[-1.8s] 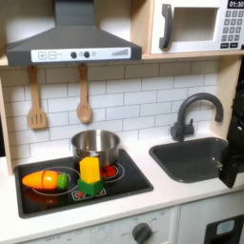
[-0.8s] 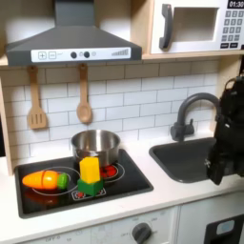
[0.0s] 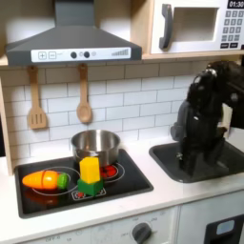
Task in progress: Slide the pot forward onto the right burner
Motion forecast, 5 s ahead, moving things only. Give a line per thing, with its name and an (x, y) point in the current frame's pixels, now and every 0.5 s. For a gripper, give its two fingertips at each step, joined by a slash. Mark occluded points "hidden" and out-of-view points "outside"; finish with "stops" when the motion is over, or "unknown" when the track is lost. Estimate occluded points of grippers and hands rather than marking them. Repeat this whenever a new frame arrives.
gripper: (185, 171)/(204, 162) (158, 169)/(176, 158) (133, 169)/(150, 157) (114, 170)/(132, 159) (102, 170)/(120, 158) (93, 171)/(111, 159) (82, 173)/(100, 162) (79, 174)/(96, 163) (82, 171)/(99, 160) (81, 173)/(97, 162) (79, 174)/(95, 162)

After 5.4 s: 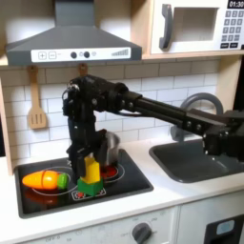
gripper: (78, 174)/(94, 163) (82, 173)/(97, 162) (82, 173)/(97, 162) (72, 176)/(87, 164) (71, 175)/(87, 162) (78, 167)/(93, 155) (79, 169)/(94, 156) (79, 170)/(94, 158) (78, 169)/(96, 158) (73, 169)/(92, 158) (72, 171)/(91, 160)

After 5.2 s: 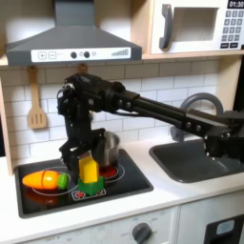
gripper: (74, 170)/(93, 160) (78, 168)/(96, 158) (77, 169)/(96, 159) (78, 170)/(96, 160) (79, 169)/(96, 159) (78, 172)/(95, 162) (77, 173)/(95, 162) (79, 176)/(96, 166) (89, 173)/(95, 169) (95, 170)/(95, 170) (105, 163)/(112, 159)

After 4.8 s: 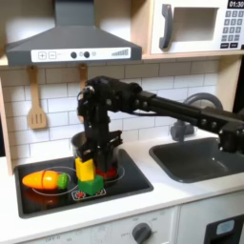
gripper: (100, 167)/(102, 165) (109, 160)/(124, 153) (113, 161)/(131, 152) (113, 157)/(130, 149) (129, 142)/(135, 140) (133, 136)/(133, 136) (127, 139)/(127, 139) (121, 146)/(121, 146) (113, 148)/(114, 148) (118, 143)/(128, 139) (114, 144)/(133, 137)

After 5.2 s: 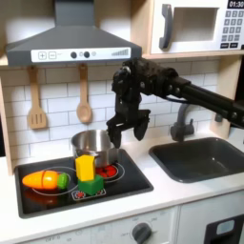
silver metal pot: (96, 148) (96, 148) (96, 148) (96, 148) (96, 148) (96, 148) (96, 148) (96, 149) (99, 150) (103, 152) (106, 153)
gripper: (114, 144)/(133, 137) (115, 144)/(132, 138) (116, 145)/(124, 141) (107, 139)/(107, 139) (99, 140)/(99, 140) (95, 145)/(95, 145) (95, 148)/(95, 148) (101, 150)/(101, 150) (105, 154)/(105, 154) (108, 154)/(108, 154) (111, 154)/(111, 154)

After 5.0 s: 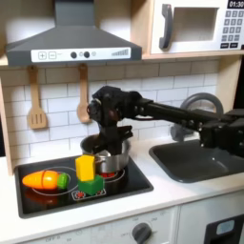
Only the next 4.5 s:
silver metal pot: (106, 153) (108, 155) (110, 157) (112, 158) stops
gripper: (111, 154)/(111, 154) (114, 157)/(114, 157) (117, 158)/(117, 158) (112, 155)/(117, 153) (96, 144)/(113, 135) (94, 144)/(112, 135) (94, 144)/(113, 134) (106, 139)/(126, 130) (116, 148)/(137, 138) (135, 167)/(160, 159)

